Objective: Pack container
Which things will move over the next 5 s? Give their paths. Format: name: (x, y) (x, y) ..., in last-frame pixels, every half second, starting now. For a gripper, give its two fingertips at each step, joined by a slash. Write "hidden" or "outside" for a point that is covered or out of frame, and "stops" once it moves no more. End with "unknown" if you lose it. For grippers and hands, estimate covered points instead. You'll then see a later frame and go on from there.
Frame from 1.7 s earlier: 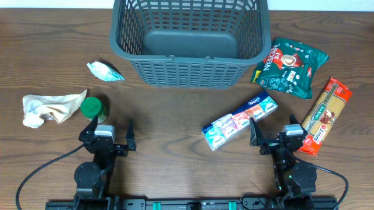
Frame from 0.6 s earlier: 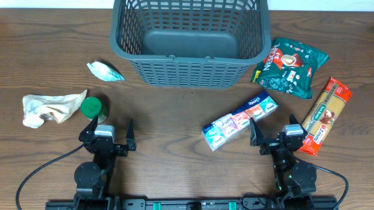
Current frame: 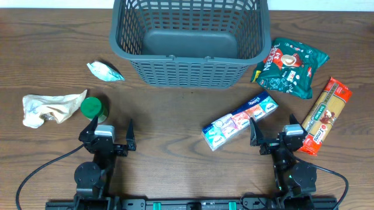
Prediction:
orange spaghetti packet: (320, 116) (320, 116) (320, 116) (320, 116) (320, 116) (320, 116) (320, 116) (319, 115) (323, 114) (331, 67) (288, 39)
robot's left gripper: (99, 117)/(131, 120) (101, 117)/(131, 119) (85, 99)/(120, 98) stops
robot's right gripper: (256, 119)/(286, 116) (255, 119)/(284, 117) (279, 107)/(313, 112) (322, 82)/(355, 101) (316, 97)/(342, 115) (318, 106)/(344, 122) (310, 112)/(334, 127) (313, 116)/(323, 122) (321, 121)/(321, 121) (359, 68)/(359, 68) outside

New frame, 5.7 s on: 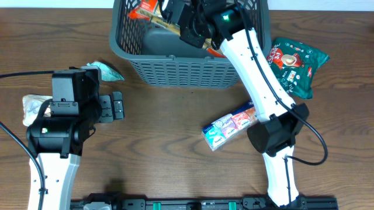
orange spaghetti packet: (180, 31) (184, 44) (187, 56) stops
green Nescafe bag: (290, 68) (290, 68) (290, 68) (290, 68) (290, 68) (290, 68) (290, 68) (289, 68) (286, 68) (283, 68) (288, 54)
robot's right gripper: (186, 28)/(186, 28) (192, 50)/(193, 46) (186, 47)/(195, 27) outside/(352, 1) (316, 45)/(335, 57) (291, 65)/(307, 73) (305, 70)/(322, 80) (301, 67)/(319, 78) (287, 70)/(304, 80) (289, 74)/(291, 75) (310, 63)/(313, 64)

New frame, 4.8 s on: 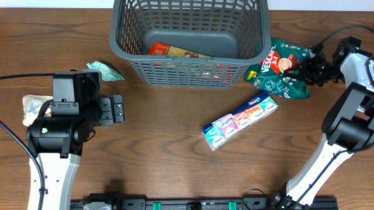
green Nescafe bag: (280, 68) (300, 32) (277, 14) (192, 21) (207, 44) (208, 43) (209, 42) stops
robot's right gripper: (291, 75)/(293, 76) (350, 28)/(354, 29) outside (209, 20)/(212, 17) (199, 46)/(220, 26) (274, 15)/(317, 13) (267, 91)/(305, 80) (251, 129)/(274, 107) (240, 127)/(250, 101) (244, 129)/(248, 103) (241, 128)/(243, 105)

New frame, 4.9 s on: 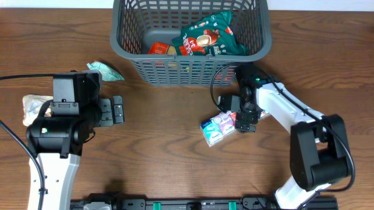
orange spaghetti packet: (189, 58) (189, 58) (189, 58) (188, 57) (188, 57) (189, 56) (189, 55) (189, 55) (189, 57) (189, 63) (189, 68)
green Nescafe bag: (209, 40) (209, 40) (209, 39) (208, 38) (208, 37) (208, 37) (208, 36) (208, 36) (208, 38) (210, 43) (212, 47)
Kleenex tissue multipack: (239, 119) (238, 115) (238, 102) (239, 81) (227, 59) (204, 35) (184, 15) (182, 21) (178, 29) (174, 46) (175, 51)
robot's right gripper: (241, 128)/(244, 104) (241, 116)/(241, 113) (236, 114)/(237, 110) (239, 101)/(242, 97) (251, 31)/(257, 29) outside (186, 29)/(189, 25) (186, 30)/(189, 26) (182, 41)/(201, 17) (184, 48)/(202, 24) (191, 50)/(211, 25)

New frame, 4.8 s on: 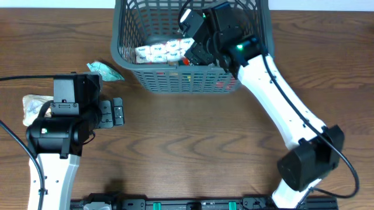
small teal packet: (105, 72) (105, 72) (105, 72) (105, 72) (105, 72) (105, 72) (105, 73) (101, 71) (88, 53) (76, 29) hidden
robot's left gripper: (85, 109)/(119, 108) (85, 109)/(119, 107) (54, 96)/(95, 90) (48, 54)/(75, 31) (84, 63)/(102, 42) (93, 75)/(110, 55) (98, 86)/(115, 67) (105, 81)/(110, 76) (101, 70)/(102, 69) (83, 20)/(85, 19) (160, 2)/(161, 4)
robot's right gripper: (190, 52)/(209, 27) (188, 34)/(211, 9) (270, 0)/outside (312, 25)/(354, 29) (309, 31)/(351, 33) (309, 32)/(351, 34) (308, 36)/(349, 39) stops

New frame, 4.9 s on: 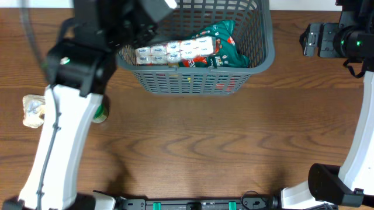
robot's left gripper: (151, 2)/(152, 4) (167, 24)/(172, 35) outside/(167, 20) (42, 84)/(88, 82) (62, 101)/(95, 90) (76, 107)/(104, 96) (82, 108)/(109, 97) (86, 117)/(111, 106) (91, 117)/(109, 110) (91, 122)/(108, 115) (56, 55)/(78, 46)
robot's right gripper: (307, 39)/(349, 39) (307, 40)/(349, 41) (307, 42)/(349, 42) (307, 42)/(348, 42) (304, 42)/(345, 42) (304, 42)/(345, 42) (303, 44)/(344, 44) stops

